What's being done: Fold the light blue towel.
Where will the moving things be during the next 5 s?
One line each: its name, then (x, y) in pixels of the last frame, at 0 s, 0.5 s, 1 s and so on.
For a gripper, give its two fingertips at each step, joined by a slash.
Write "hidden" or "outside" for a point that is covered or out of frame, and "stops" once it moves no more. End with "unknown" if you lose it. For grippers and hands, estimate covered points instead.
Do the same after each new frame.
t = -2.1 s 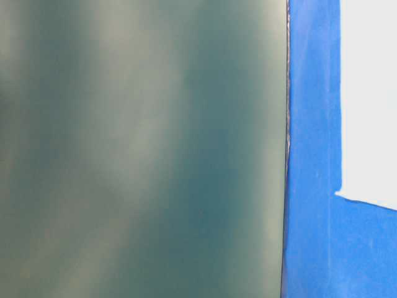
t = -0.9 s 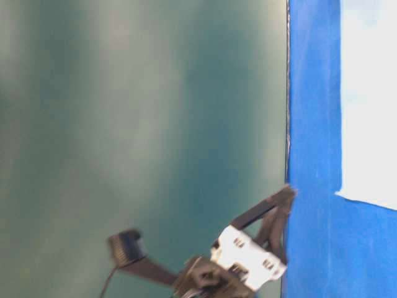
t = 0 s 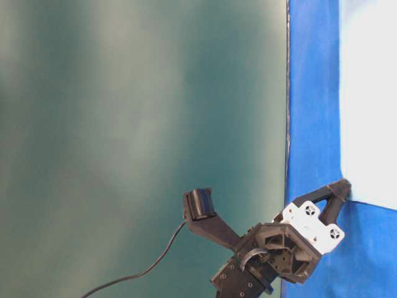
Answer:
light blue towel: (369, 101) (365, 101) (350, 101) (365, 102) (385, 108) (393, 111) (394, 109) (394, 109) (394, 109) (394, 107) (394, 100)
robot's left gripper: (338, 182)/(344, 179) (327, 177)/(330, 176) (292, 171)/(295, 169) (330, 192)/(334, 192) outside outside outside (357, 168)/outside (325, 171)/(368, 179) (371, 177)/outside outside

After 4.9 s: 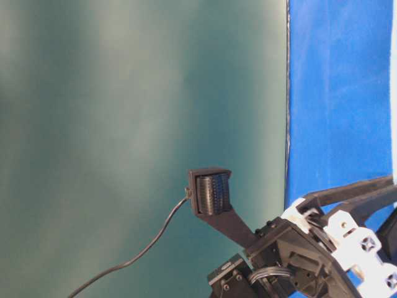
light blue towel: (394, 102) (393, 91) (357, 115) (314, 109) (308, 65) (297, 21) (310, 26) hidden hidden (354, 59) (354, 65)
robot's left gripper: (389, 178)/outside outside (317, 178)/(322, 180) (239, 178)/(242, 180) (251, 135)/(255, 136) outside outside outside outside outside outside
robot's right gripper: outside outside outside outside outside (197, 18)/(194, 12) (203, 69)/(200, 61) (196, 4)/outside (250, 46)/(245, 39) (272, 109)/(267, 101) (276, 122)/(264, 101)

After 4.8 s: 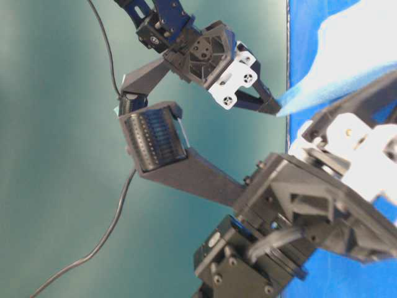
light blue towel: (354, 62) (356, 68) (358, 74) (359, 76) (359, 76) (359, 76) (359, 76) (359, 76) (350, 72) (340, 67) (345, 64)
robot's left gripper: outside (372, 124)/outside (217, 202)/(217, 227) (166, 276)/outside (181, 239)/(177, 254) (258, 148)/(268, 131) (302, 137)/(316, 116) (325, 128)/(330, 122) (314, 124)/(318, 121) (277, 122)/(280, 119) (301, 114)/(307, 112)
robot's right gripper: (273, 115)/(268, 107) (278, 107)/(262, 85) (211, 36)/(204, 27) outside outside (293, 21)/(274, 10) (330, 45)/(310, 31) (331, 45)/(323, 39) (324, 38)/(316, 32) (279, 30)/(273, 24) (297, 1)/outside

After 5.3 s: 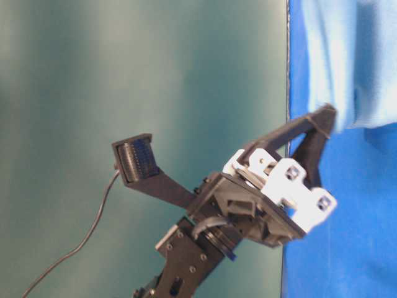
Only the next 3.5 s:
light blue towel: (352, 61) (378, 59) (379, 63) stops
robot's left gripper: (333, 115)/(340, 115) outside outside (389, 98)/outside (228, 156)/(245, 169) (116, 294)/outside outside outside

